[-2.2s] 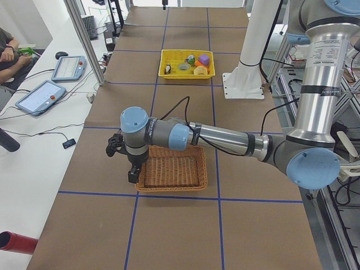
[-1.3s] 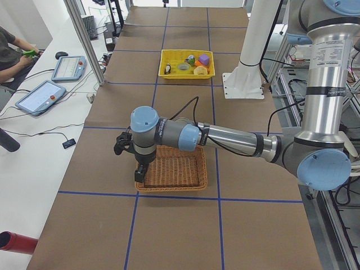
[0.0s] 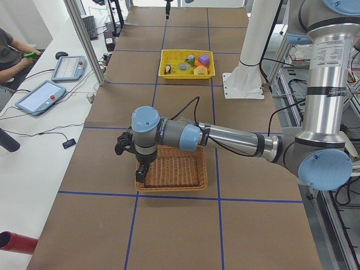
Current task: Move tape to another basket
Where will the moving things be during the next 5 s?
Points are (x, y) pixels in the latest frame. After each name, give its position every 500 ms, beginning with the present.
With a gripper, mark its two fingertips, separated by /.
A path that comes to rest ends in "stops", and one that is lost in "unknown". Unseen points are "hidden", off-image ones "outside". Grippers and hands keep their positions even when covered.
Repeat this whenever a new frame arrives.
yellow tape roll: (183, 68) (183, 68) (183, 68) (183, 68) (183, 68) (183, 68) (183, 68) (183, 68) (180, 63) (175, 57) (176, 54)
left gripper: (139, 182)/(142, 178) (140, 183)/(142, 179) (141, 184)/(143, 180) (141, 185)/(143, 180) (143, 186)/(146, 181) (146, 187)/(148, 182) (148, 187)/(150, 183) (148, 187)/(150, 183) (147, 182)/(149, 178) (146, 174)/(148, 170) (152, 137)/(154, 135)
right gripper: (167, 19)/(168, 17) (171, 32)/(171, 30) (175, 46)/(175, 43) (180, 59)/(178, 55) (181, 62)/(178, 58) (182, 63)/(178, 59) (183, 65)/(178, 61) (181, 66)/(179, 63) (177, 61)/(176, 59) (173, 54)/(172, 52) (176, 51)/(175, 48)

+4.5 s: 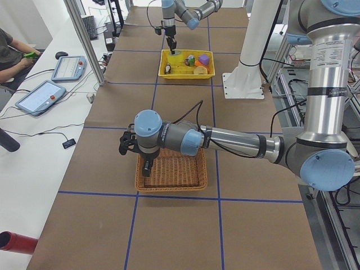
yellow tape roll: (175, 57) (176, 54) (178, 52) (179, 50) (180, 48) (182, 46) (183, 45) (182, 48) (178, 54) (170, 70) (155, 106)
left gripper: (146, 176)/(147, 172) (152, 139)/(154, 137) (158, 102)/(161, 103) (164, 65)/(167, 69) (170, 54)/(173, 59) (176, 45)/(178, 51) (181, 40)/(183, 47) (181, 42)/(183, 49) (177, 48)/(178, 53) (168, 63)/(170, 68) (153, 98)/(155, 102)
right gripper: (173, 54)/(172, 52) (176, 51)/(175, 48) (178, 47)/(178, 45) (180, 44)/(180, 41) (182, 45)/(182, 42) (183, 47)/(184, 43) (184, 48)/(185, 43) (183, 48)/(184, 43) (180, 48)/(180, 44) (174, 45)/(174, 41) (164, 35)/(163, 32)

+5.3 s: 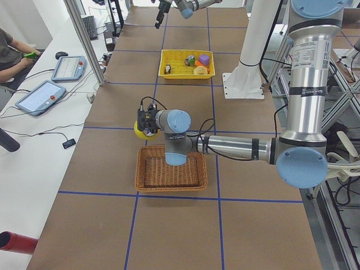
yellow tape roll: (145, 129) (152, 140) (158, 152) (165, 163) (168, 165) (171, 166) stops
left gripper: (143, 119)/(145, 124) (150, 132)/(151, 134) (157, 145)/(158, 145) (164, 158)/(164, 155) (166, 161)/(165, 157) (167, 163)/(166, 159) (163, 170)/(162, 165) (152, 183)/(153, 178) (141, 196)/(143, 191) (144, 195)/(146, 190) (148, 193)/(149, 188)
right gripper: (157, 29)/(156, 26) (160, 25)/(160, 23) (164, 22)/(164, 20) (167, 18)/(167, 17) (168, 19)/(168, 17) (169, 20)/(169, 18) (170, 18)/(170, 17) (171, 13)/(172, 12) (173, 8)/(173, 7) stops

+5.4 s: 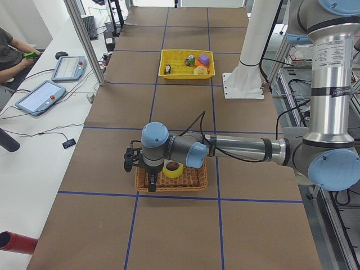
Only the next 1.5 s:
left gripper: (151, 191)/(152, 187) (156, 188)/(156, 184) (160, 186)/(160, 181) (162, 184)/(163, 180)

